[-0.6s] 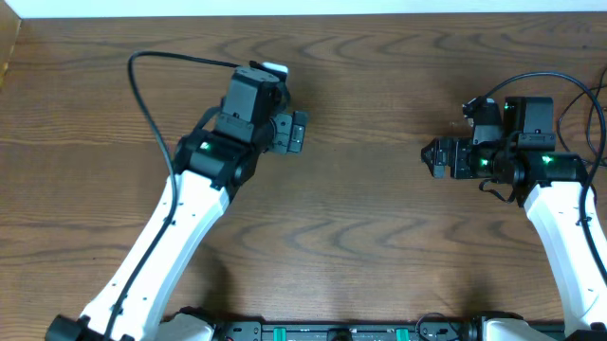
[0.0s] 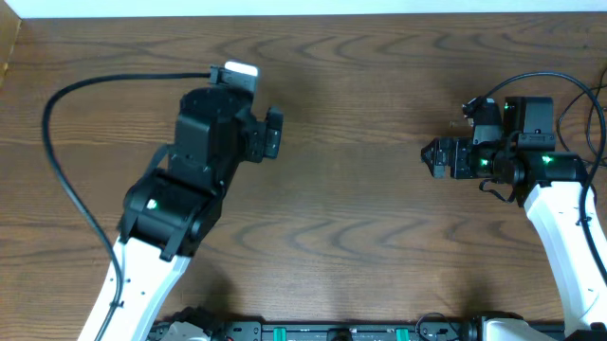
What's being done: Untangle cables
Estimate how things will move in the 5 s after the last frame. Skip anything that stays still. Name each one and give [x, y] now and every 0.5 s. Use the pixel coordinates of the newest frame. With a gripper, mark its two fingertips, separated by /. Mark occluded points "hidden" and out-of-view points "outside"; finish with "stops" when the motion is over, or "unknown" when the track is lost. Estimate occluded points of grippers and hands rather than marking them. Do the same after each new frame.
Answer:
robot's left gripper: [216, 95]/[272, 109] [201, 110]/[256, 120] [180, 142]/[236, 152] [169, 176]/[218, 176] [167, 196]/[210, 185] [163, 198]/[207, 187] [175, 195]/[220, 189] stops

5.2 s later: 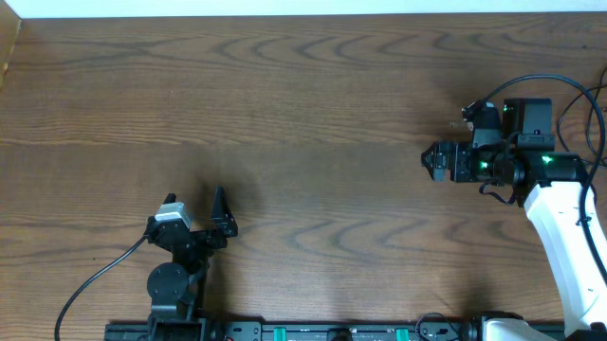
robot's right gripper: [423, 157]/[465, 158] [423, 170]/[465, 167] [415, 198]/[455, 191] [416, 210]/[457, 199] [425, 203]/[473, 186] [436, 198]/[489, 184] [457, 190]/[511, 189] stops

